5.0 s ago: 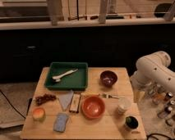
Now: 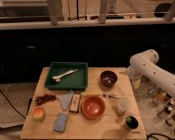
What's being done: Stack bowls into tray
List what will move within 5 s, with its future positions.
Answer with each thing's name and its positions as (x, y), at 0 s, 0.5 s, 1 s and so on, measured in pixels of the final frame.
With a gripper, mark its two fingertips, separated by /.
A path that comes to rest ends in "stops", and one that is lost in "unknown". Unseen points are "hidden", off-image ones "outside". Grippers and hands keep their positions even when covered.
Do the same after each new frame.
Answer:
robot's right gripper: (136, 88)/(121, 75) (136, 88)/(121, 75) (137, 88)/(121, 76) (137, 88)/(121, 77) (136, 88)/(120, 78) (135, 89)/(119, 79) (134, 89)/(118, 80) (133, 89)/(117, 81) (133, 89)/(116, 82) (131, 90)/(115, 84) (130, 90)/(114, 84)

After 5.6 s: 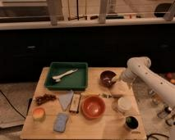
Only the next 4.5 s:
robot's right gripper: (128, 89)/(113, 82) (126, 89)/(111, 82) (125, 89)/(110, 81) (121, 88)/(113, 84) (119, 86)/(118, 85) (119, 85)/(118, 84) (118, 84)/(117, 84) (119, 82)/(118, 82) (117, 82)/(116, 82) (115, 83)/(114, 83)

